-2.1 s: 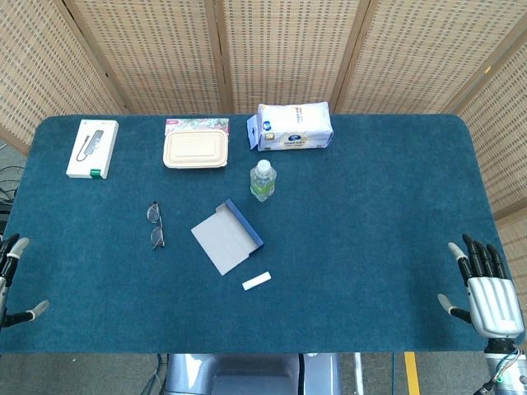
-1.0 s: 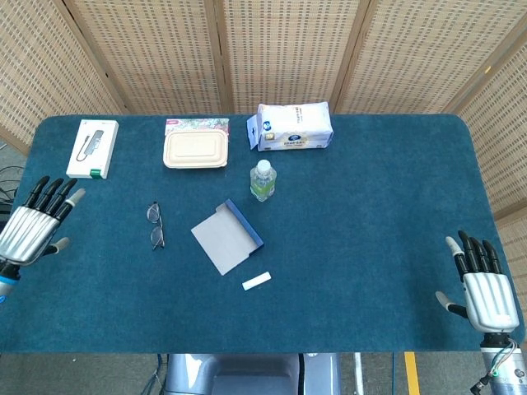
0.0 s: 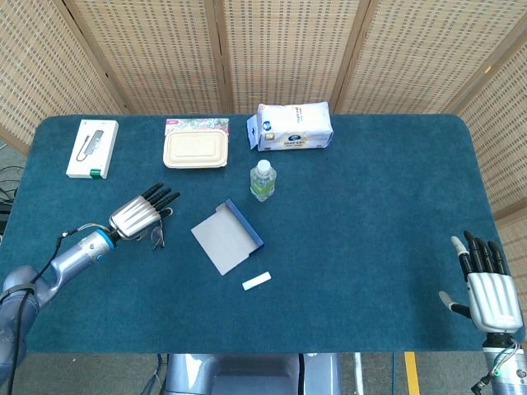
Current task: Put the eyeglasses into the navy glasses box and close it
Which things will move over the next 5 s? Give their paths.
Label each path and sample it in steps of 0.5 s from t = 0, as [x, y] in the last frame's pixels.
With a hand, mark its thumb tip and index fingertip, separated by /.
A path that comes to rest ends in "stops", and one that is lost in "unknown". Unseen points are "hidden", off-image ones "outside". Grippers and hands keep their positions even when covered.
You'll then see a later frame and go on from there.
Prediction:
thin-framed eyeglasses: [156, 225] [157, 225] [153, 228] [167, 223] [211, 231] [229, 232] [231, 232] stops
left robot hand: [147, 233]/[171, 211] [155, 233]/[170, 215] [152, 230]/[162, 220] [166, 225]/[177, 213] [210, 229]/[221, 219] [228, 229]/[239, 220] [229, 229]/[240, 220] [226, 239]/[254, 210] [221, 241]/[256, 208] [223, 251]/[260, 219] [228, 253]/[263, 222]

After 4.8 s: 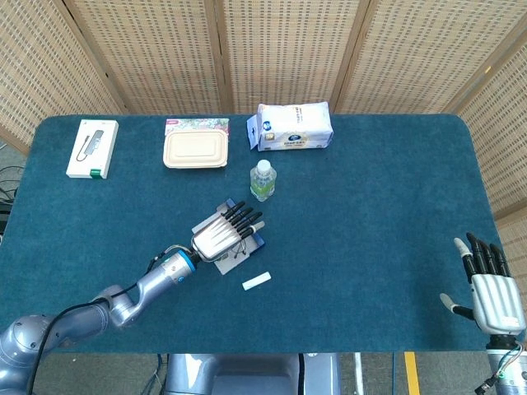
left robot hand: [227, 255]/[263, 224] [230, 250]/[265, 220] [235, 246]/[270, 218] [235, 245]/[271, 217] [216, 249]/[247, 222] [198, 251]/[222, 227] [196, 250]/[218, 227] [199, 250]/[220, 227] [202, 248]/[220, 230] [208, 243]/[224, 226] [208, 241]/[221, 227]

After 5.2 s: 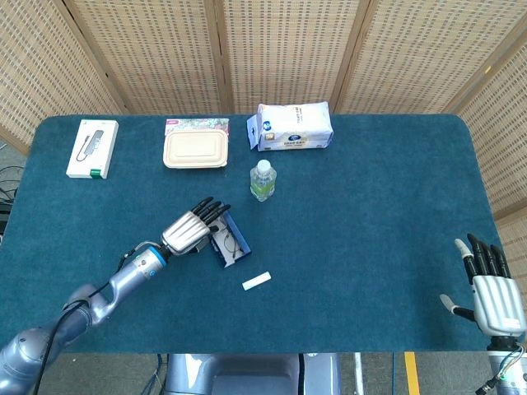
thin-framed eyeglasses: [226, 235] [199, 244] hidden hidden hidden hidden hidden hidden hidden hidden hidden
navy glasses box: [223, 236] [197, 244] [189, 248] [193, 247] stops
left robot hand: [207, 240]/[218, 229] [181, 245]/[192, 234] [176, 247]/[187, 236] [184, 244]/[200, 228] [190, 241]/[214, 217] [181, 249]/[213, 215] [175, 258]/[212, 227] [187, 259]/[221, 235] [190, 260]/[218, 237] [172, 257]/[206, 220] [114, 243]/[129, 188]

